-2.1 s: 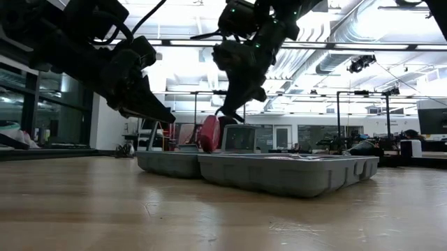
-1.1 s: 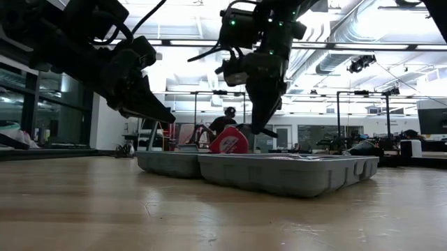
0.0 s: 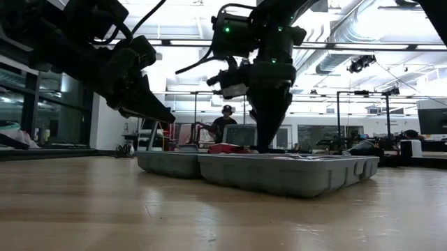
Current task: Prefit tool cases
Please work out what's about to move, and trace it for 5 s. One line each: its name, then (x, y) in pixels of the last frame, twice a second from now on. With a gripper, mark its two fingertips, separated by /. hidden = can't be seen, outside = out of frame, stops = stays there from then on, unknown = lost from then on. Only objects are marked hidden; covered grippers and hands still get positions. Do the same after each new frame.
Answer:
red tape measure: (228, 149) (228, 149) (228, 149) (227, 149) (226, 148) (225, 148) (226, 148) (228, 148) (234, 149) (241, 151) (244, 152)
gray plastic tool case: (258, 172) (258, 172) (258, 172) (258, 172) (257, 172) (257, 172) (257, 172) (260, 173) (267, 175) stops
robot's left gripper: (175, 120)/(175, 120) (174, 120)/(174, 120) (203, 134)/(203, 134) (205, 154)/(205, 154) (203, 156)/(203, 156) stops
robot's right gripper: (264, 148)/(263, 150) (249, 133)/(251, 138) (219, 125)/(219, 126) (228, 148)/(228, 148) (228, 150)/(228, 150) (228, 145)/(228, 145) (233, 133)/(233, 133) (231, 145)/(231, 145) (246, 142)/(246, 142) (239, 150)/(239, 150) (227, 127)/(227, 127)

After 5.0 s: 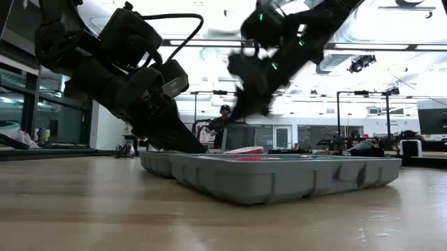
robot's left gripper: (202, 158)/(202, 158) (204, 155)/(204, 155) (206, 154)/(206, 154) (206, 154)/(206, 154) (206, 154)/(206, 154) (206, 154)/(206, 154) (206, 154)/(206, 154) (206, 154)/(206, 154) (206, 154)/(206, 154) (208, 151)/(208, 151) (218, 124)/(218, 124)
robot's right gripper: (227, 127)/(227, 127) (220, 121)/(220, 121) (236, 137)/(236, 137) (243, 133)/(243, 133) (247, 138)/(247, 138) (245, 107)/(245, 107) (246, 128)/(246, 128) (244, 140)/(244, 140) (238, 120)/(238, 120) (245, 109)/(245, 109) (281, 115)/(281, 115)

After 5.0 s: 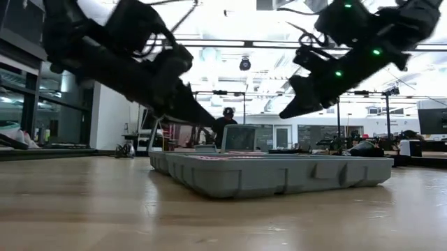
robot's left gripper: (218, 124)/(218, 124) (198, 158)/(198, 158) (215, 137)/(215, 137) (209, 135)/(209, 135) (207, 138)/(209, 134) (207, 155)/(210, 146) (210, 154)/(212, 150) (212, 150)/(213, 149) (212, 150)/(213, 147) (215, 147)/(216, 144) (215, 146)/(216, 146)
robot's right gripper: (281, 115)/(281, 115) (279, 120)/(279, 120) (279, 120)/(279, 120) (279, 127)/(279, 127) (289, 120)/(289, 120) (306, 122)/(306, 122) (307, 122)/(307, 122) stops

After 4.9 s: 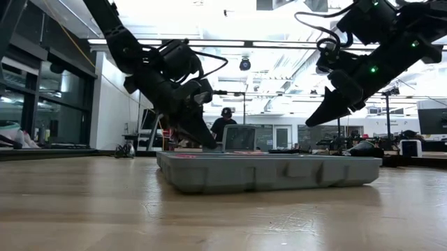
red tape measure: (249, 155) (249, 154) (250, 146) (245, 146) (241, 137) (242, 135) (242, 135) (244, 126) (251, 116) hidden hidden
gray plastic tool case: (269, 172) (260, 169) (256, 162) (247, 160) (237, 153) (237, 151) (235, 151) (233, 144) (219, 132) (217, 145) (216, 151)
robot's left gripper: (215, 146)/(216, 146) (217, 144)/(217, 144) (221, 134)/(221, 134) (217, 135)/(217, 135) (213, 122)/(213, 122) (214, 117)/(214, 117) (215, 116)/(215, 116) (218, 105)/(218, 105) (224, 92)/(224, 92) (218, 159)/(219, 158) (218, 137)/(219, 135)
robot's right gripper: (308, 124)/(308, 124) (313, 119)/(313, 119) (310, 150)/(310, 150) (318, 143)/(318, 143) (313, 153)/(313, 153) (311, 150)/(311, 150) (285, 173)/(285, 173) (279, 171)/(279, 171) (270, 166)/(270, 166) (269, 155)/(269, 155) (269, 150)/(269, 150)

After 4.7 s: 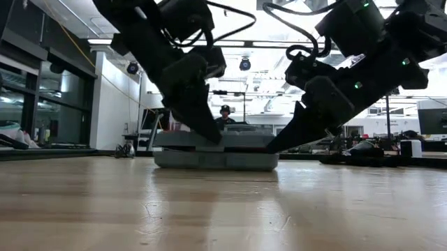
robot's left gripper: (218, 142)/(219, 140) (218, 136)/(219, 135) (195, 107)/(197, 107) (184, 135)/(185, 135) (185, 136)/(187, 134) (202, 71)/(202, 67) (170, 63)/(169, 60) (153, 74)/(153, 72) (144, 82)/(144, 80) (133, 62)/(133, 59) (126, 76)/(126, 74)
robot's right gripper: (269, 149)/(269, 149) (270, 150)/(270, 150) (262, 109)/(262, 109) (251, 134)/(251, 134) (253, 142)/(253, 142) (259, 68)/(259, 68) outside (334, 18)/(334, 18) (323, 43)/(323, 43) outside (345, 28)/(345, 28)

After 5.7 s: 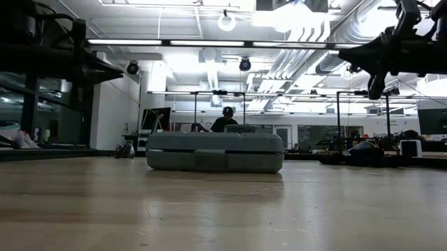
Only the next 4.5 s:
robot's right gripper: (339, 53)/(339, 53) (338, 63)/(338, 63) stops

